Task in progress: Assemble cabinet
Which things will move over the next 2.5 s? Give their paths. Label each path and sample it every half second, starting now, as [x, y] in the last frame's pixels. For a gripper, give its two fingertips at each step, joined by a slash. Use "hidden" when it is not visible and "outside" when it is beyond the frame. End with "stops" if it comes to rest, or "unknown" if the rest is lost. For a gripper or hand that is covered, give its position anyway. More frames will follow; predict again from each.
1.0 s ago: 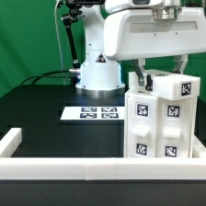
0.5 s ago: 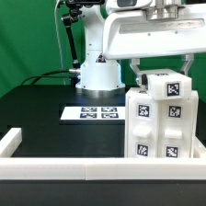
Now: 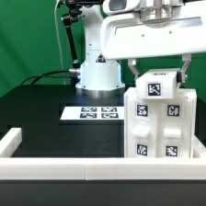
white cabinet top: [158, 84] [161, 84] [163, 83] [165, 82] [161, 82] [158, 82]
white cabinet door: [142, 129] [141, 127] [142, 126] [141, 125] [135, 124] [131, 124]
white cabinet door: [174, 129] [173, 128] [173, 128] [172, 127] [166, 127] [162, 127]
gripper: [144, 84]/[177, 82] [151, 84]/[176, 84] [155, 83]/[172, 84] [165, 82]/[166, 85] [171, 81]/[162, 87] [174, 79]/[163, 86]

